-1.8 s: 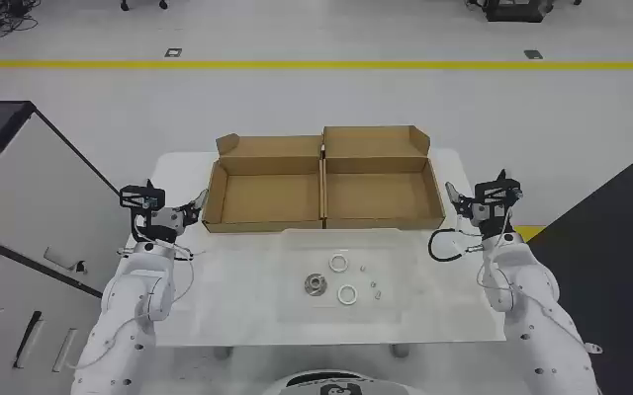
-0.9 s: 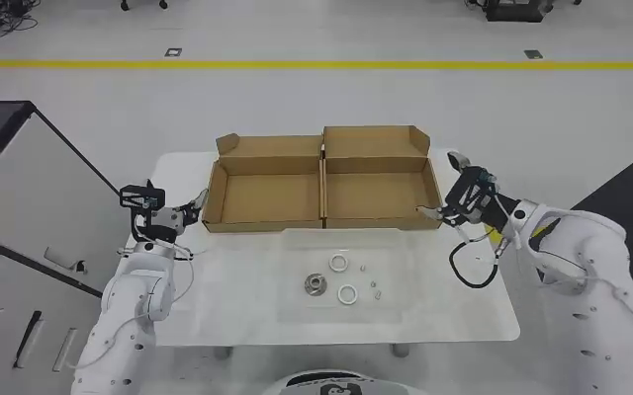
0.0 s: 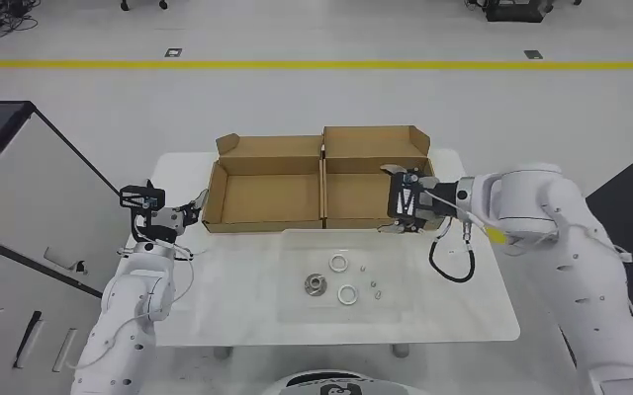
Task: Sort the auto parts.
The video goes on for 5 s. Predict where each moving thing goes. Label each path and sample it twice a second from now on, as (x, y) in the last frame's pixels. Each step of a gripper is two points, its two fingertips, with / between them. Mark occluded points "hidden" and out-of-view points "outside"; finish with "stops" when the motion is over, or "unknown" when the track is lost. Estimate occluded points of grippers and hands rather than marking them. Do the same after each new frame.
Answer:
robot's right gripper: (379, 234)/(388, 165) (378, 260)/(377, 193) (385, 284)/(376, 221) (382, 294)/(369, 234) (381, 299)/(366, 240) (384, 304)/(367, 246) (384, 306)/(367, 248) (386, 313)/(372, 255) (382, 302)/(375, 270) (380, 303)/(374, 277) (380, 301)/(375, 278)

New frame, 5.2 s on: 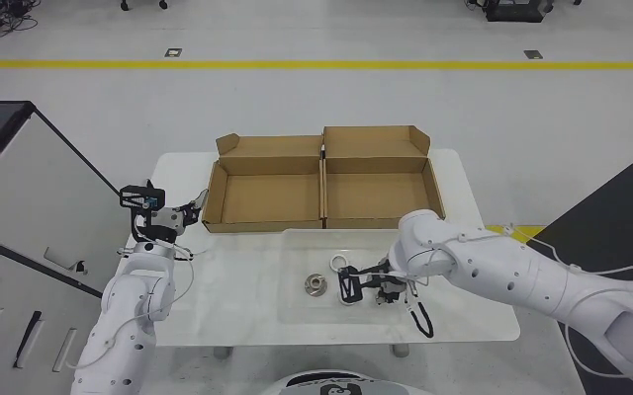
small silver bolt: (378, 294) (378, 294) hidden hidden (376, 278) (369, 265) (353, 240) (334, 213) (315, 187) (315, 185) (327, 200)
robot's right gripper: (381, 301)/(376, 280) (381, 301)/(378, 285) (374, 290)/(374, 289) (378, 275)/(378, 274) (379, 270)/(379, 270) (377, 266)/(376, 266) (349, 221)/(348, 221) (320, 177)/(320, 177) (320, 178)/(320, 178) (320, 178)/(320, 178) (326, 195)/(325, 194)

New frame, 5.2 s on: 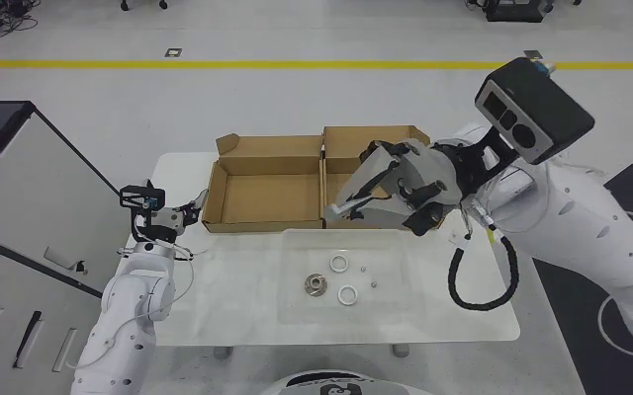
small silver bolt: (334, 211) (375, 216) (401, 211) (428, 206) (448, 205) (486, 196) (608, 155) (450, 193) (473, 213) (493, 216) (497, 216)
robot's right gripper: (338, 196)/(338, 195) (373, 196)/(371, 194) (412, 203)/(411, 201) (524, 212)/(522, 210) (392, 196)/(391, 194) (473, 188)/(471, 186) (562, 151)/(560, 150) (439, 182)/(437, 181) (456, 200)/(455, 199) (477, 203)/(475, 202) (477, 203)/(475, 202)

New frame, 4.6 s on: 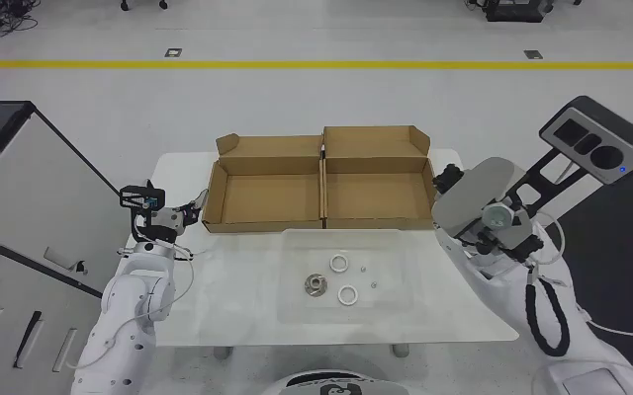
small silver bolt: (497, 216) (497, 216) (462, 181) (428, 145) (413, 139) (410, 151) (409, 173) (411, 196) (411, 198) (412, 201) hidden
robot's right gripper: (477, 203)/(475, 202) (477, 203)/(475, 202) (440, 162)/(439, 161) (431, 127)/(431, 126) (410, 125)/(411, 125) (411, 142)/(412, 142) (412, 174)/(412, 173) (417, 194)/(417, 194) (418, 198)/(418, 198) (417, 197)/(418, 197) (417, 188)/(417, 188)

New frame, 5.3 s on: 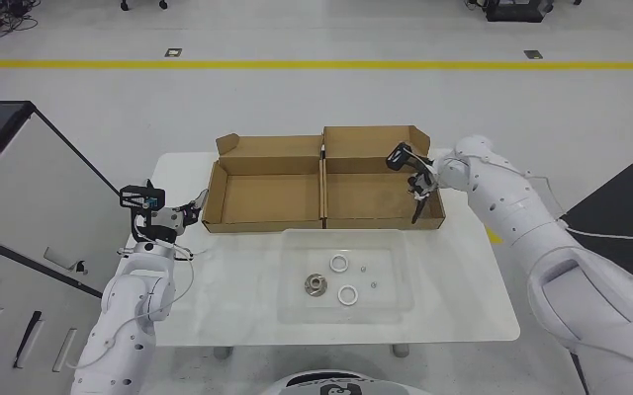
robot's right gripper: (414, 188)/(414, 188) (412, 192)/(412, 192) (400, 203)/(418, 181) (391, 197)/(410, 156) (388, 208)/(404, 157) (384, 248)/(389, 189) (389, 286)/(378, 225) (392, 299)/(376, 240) (385, 302)/(369, 246) (381, 303)/(368, 248) (375, 293)/(365, 251)

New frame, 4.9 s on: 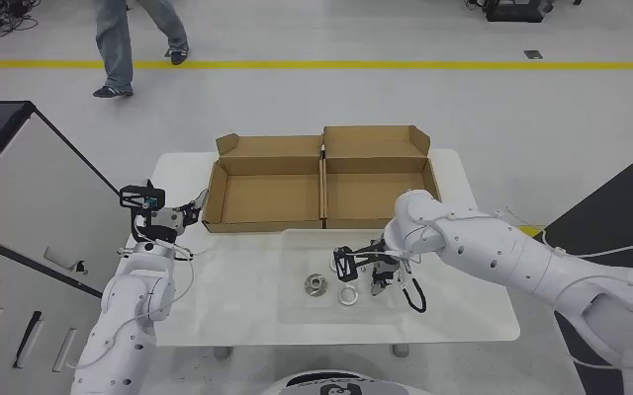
small silver nut: (363, 269) (363, 269) (363, 269) (363, 269) (362, 270) hidden (374, 245) (360, 242) (336, 227) (331, 208) (332, 198)
robot's right gripper: (376, 296)/(366, 249) (368, 283)/(362, 257) (367, 279)/(361, 254) (366, 277)/(362, 255) (363, 265)/(362, 265) (360, 257)/(360, 257) (373, 241)/(373, 240) (364, 247)/(364, 246) (333, 216)/(333, 215) (331, 205)/(330, 205) (330, 198)/(329, 198)

